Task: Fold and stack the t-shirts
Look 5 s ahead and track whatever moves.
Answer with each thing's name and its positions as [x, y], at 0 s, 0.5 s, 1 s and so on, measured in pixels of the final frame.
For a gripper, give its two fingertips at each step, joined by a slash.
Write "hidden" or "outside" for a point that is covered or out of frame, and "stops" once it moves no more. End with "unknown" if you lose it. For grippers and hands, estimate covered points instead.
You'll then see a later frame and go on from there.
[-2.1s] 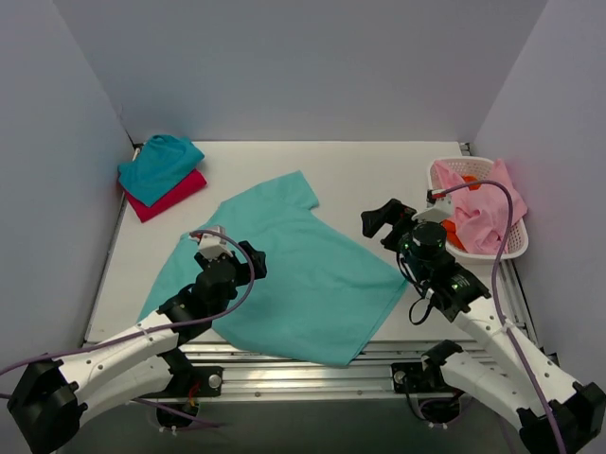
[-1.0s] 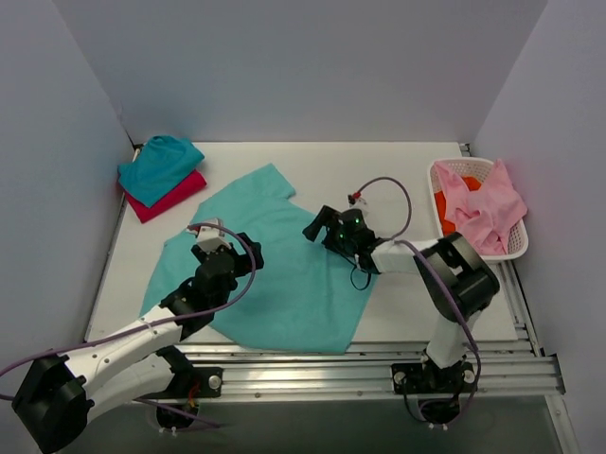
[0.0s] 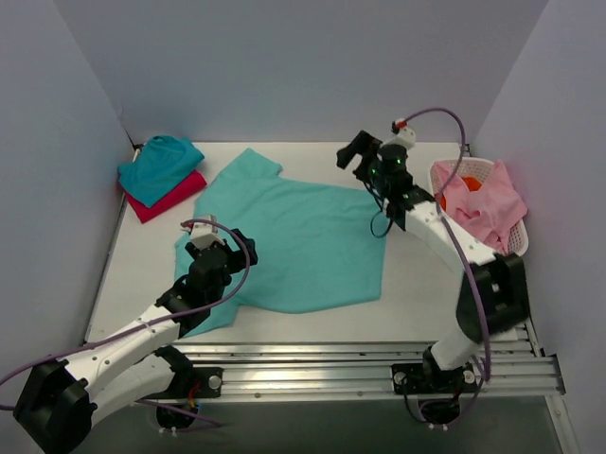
turquoise t-shirt: [276, 242] [276, 242] [276, 242] [276, 242] [274, 240] [271, 237] [271, 236] [266, 234] [259, 230] stops
robot's left gripper: [223, 247]/[252, 239] [228, 252]/[256, 244] [228, 251]/[256, 244] [226, 251]/[254, 243] [223, 250]/[251, 242] [216, 249]/[244, 240] [213, 252]/[241, 243] stops
robot's right gripper: [341, 153]/[366, 166] [357, 256]/[381, 272] [347, 286]/[370, 303] [348, 285]/[360, 293] [348, 267]/[348, 267] [312, 206]/[331, 217] [321, 205]/[341, 216] [322, 231]/[339, 238] [311, 223]/[325, 229] [312, 223]/[312, 223] [314, 231]/[314, 231]

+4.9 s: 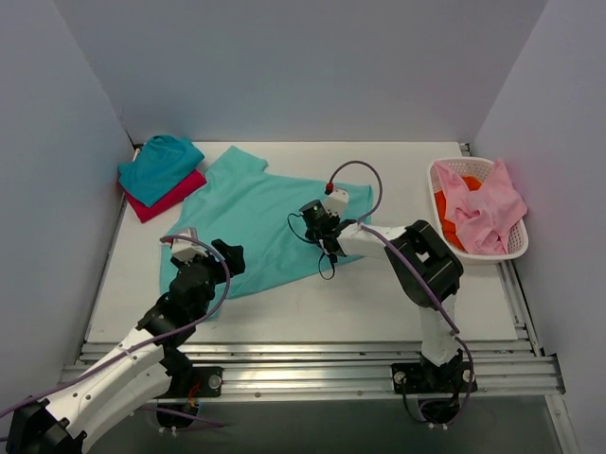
robot's right gripper: [313, 230]/[313, 230] [323, 230]/[323, 230] [334, 249]/[334, 249] [340, 275]/[342, 276] [341, 259]/[345, 261] [336, 248]/[339, 250] [337, 250]/[342, 251] [340, 249]/[346, 251] [339, 248]/[345, 250] [336, 250]/[341, 252] [337, 251]/[337, 251]

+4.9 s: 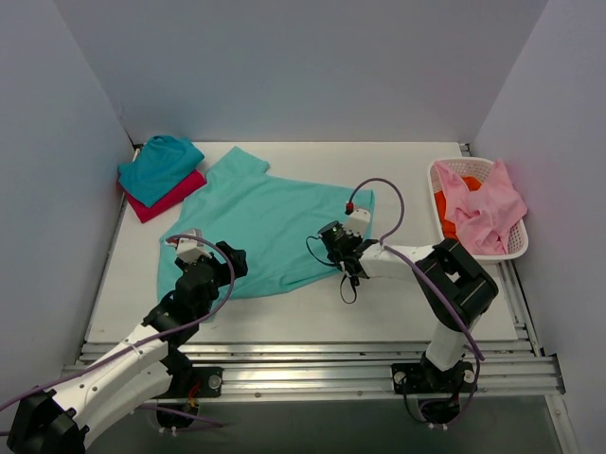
turquoise t-shirt: [256, 233] [256, 234] [256, 234] [263, 237] [288, 257] [298, 265] [299, 266] [299, 266] [286, 248] [279, 234] [282, 238]
robot's left gripper: [216, 259]/[243, 250] [216, 259]/[243, 250] [216, 259]/[243, 249] [216, 258]/[243, 249] [212, 267]/[240, 257] [209, 286]/[237, 273] [253, 230]/[280, 223] [271, 193]/[296, 187] [246, 181]/[269, 171] [238, 167]/[259, 156] [229, 177]/[251, 164]
robot's right gripper: [337, 251]/[337, 251] [336, 253]/[337, 253] [335, 252]/[335, 252] [344, 255]/[344, 255] [376, 259]/[376, 259] [384, 261]/[384, 261] [382, 265]/[382, 265] [381, 263]/[381, 263] [382, 257]/[382, 257] [385, 250]/[385, 250] [383, 259]/[394, 265]

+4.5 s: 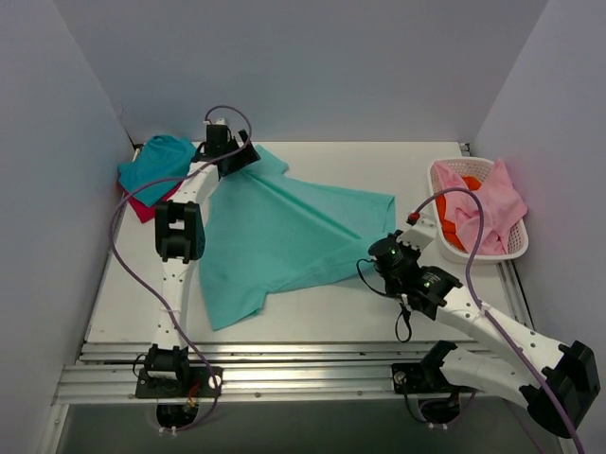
turquoise t-shirt: [279, 234] [282, 238] [284, 242] stops
robot's left gripper: [238, 167]/[259, 156] [230, 177]/[252, 165] [216, 174]/[242, 162] [223, 212]/[248, 200] stops
robot's right gripper: [385, 249]/[385, 249] [383, 259]/[393, 264] [365, 267]/[379, 273] [371, 202]/[374, 204] [388, 194]/[397, 200] [386, 204]/[393, 209] [380, 193]/[387, 197] [379, 194]/[386, 199] [380, 198]/[384, 201] [381, 199]/[381, 199] [382, 188]/[382, 188]

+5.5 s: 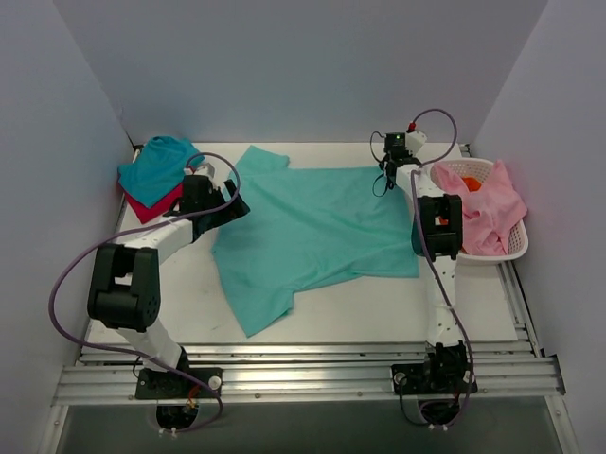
turquoise t-shirt: [303, 231] [310, 226] [310, 226] [310, 226] [309, 224] [308, 220] stops
robot's left gripper: [224, 218]/[249, 207] [221, 211]/[248, 201] [245, 272]/[273, 268] [251, 326]/[281, 322] [261, 317]/[265, 316] [237, 290]/[237, 290] [250, 275]/[250, 275] stops
robot's right gripper: [388, 164]/[389, 165] [382, 154]/[402, 168] [395, 200]/[416, 218] [401, 222]/[424, 240] [383, 239]/[406, 255] [384, 243]/[406, 260] [388, 258]/[401, 267] [385, 263]/[396, 272] [383, 263]/[383, 263] [380, 264]/[380, 264] [391, 243]/[391, 243]

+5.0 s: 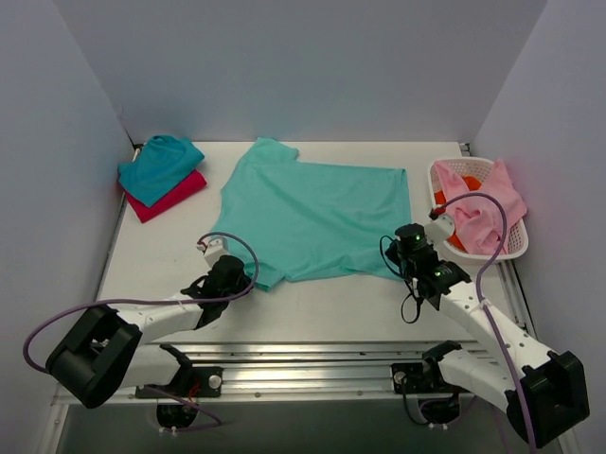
robot's left gripper: [248, 279]/[248, 279] [248, 279]/[248, 279] [247, 280]/[247, 280] [248, 280]/[248, 280] [247, 280]/[247, 280] [246, 280]/[246, 280] [237, 276]/[237, 276] [223, 274]/[223, 274] [234, 246]/[234, 246] [233, 229]/[233, 229] [236, 189]/[247, 182]
robot's right gripper: [391, 244]/[391, 244] [374, 273]/[392, 289] [372, 265]/[389, 281] [381, 268]/[393, 283] [384, 270]/[388, 275] [388, 271]/[388, 271] [401, 268]/[401, 268] [407, 271]/[407, 271] [399, 255]/[399, 255] [400, 239]/[400, 239] [387, 189]/[405, 212]

